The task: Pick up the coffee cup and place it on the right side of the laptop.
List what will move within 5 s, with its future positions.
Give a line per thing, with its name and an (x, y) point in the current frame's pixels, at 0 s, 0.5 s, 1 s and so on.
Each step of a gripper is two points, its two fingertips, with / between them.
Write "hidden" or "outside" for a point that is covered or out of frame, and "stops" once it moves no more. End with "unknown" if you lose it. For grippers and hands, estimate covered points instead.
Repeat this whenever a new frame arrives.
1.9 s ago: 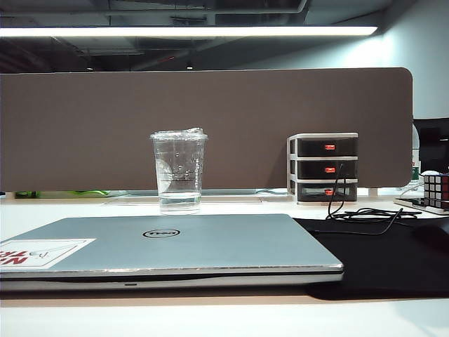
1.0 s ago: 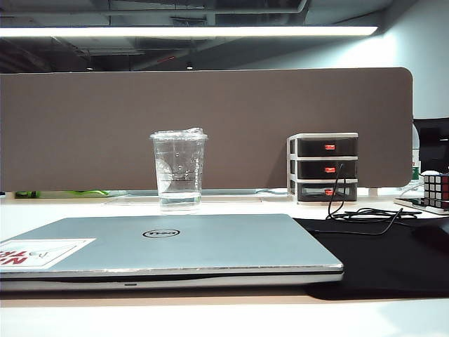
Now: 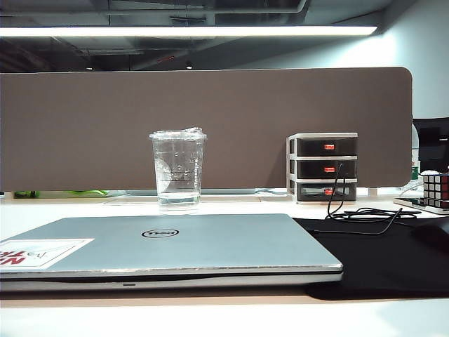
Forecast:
robot's left gripper: outside outside (0, 124)/(37, 102) (68, 143)/(102, 127) (108, 171)/(138, 158) (124, 156)/(150, 151) (140, 177)/(163, 173) (167, 181)/(187, 177) (181, 179)/(201, 176) (180, 168)/(201, 168) (182, 165)/(201, 166)
robot's right gripper: outside outside outside (448, 112)/(448, 112) stops

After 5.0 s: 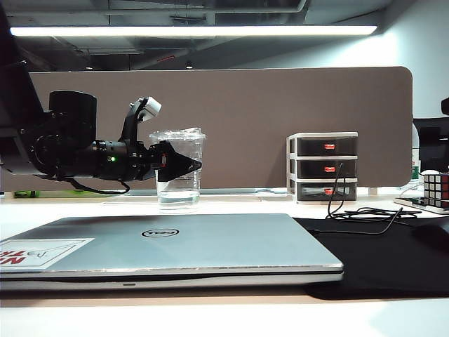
clear plastic lidded cup: (177, 169) (181, 166) (198, 160) (222, 145) (247, 128) (299, 118) (340, 121) (351, 150) (360, 172) (365, 177) (363, 178)
robot's left gripper: (182, 165)/(201, 166) (184, 163)/(200, 163) (204, 154)/(216, 153) (226, 140)/(240, 138) (248, 124)/(264, 117) (308, 106)/(327, 94) (347, 114)/(369, 99) (359, 144)/(386, 137) (368, 157)/(397, 157) (371, 156)/(406, 161) (347, 163)/(363, 161)

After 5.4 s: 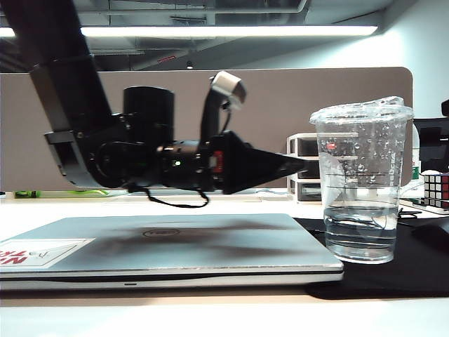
robot's left gripper: (303, 166)/(304, 165) (239, 136)/(239, 134) (195, 125)/(196, 124) (125, 102)/(128, 101) (64, 63)/(67, 62) outside outside outside outside outside outside
robot's right gripper: (448, 113)/(448, 113) (448, 116)/(448, 116) (448, 116)/(448, 116) outside outside outside outside outside outside outside outside

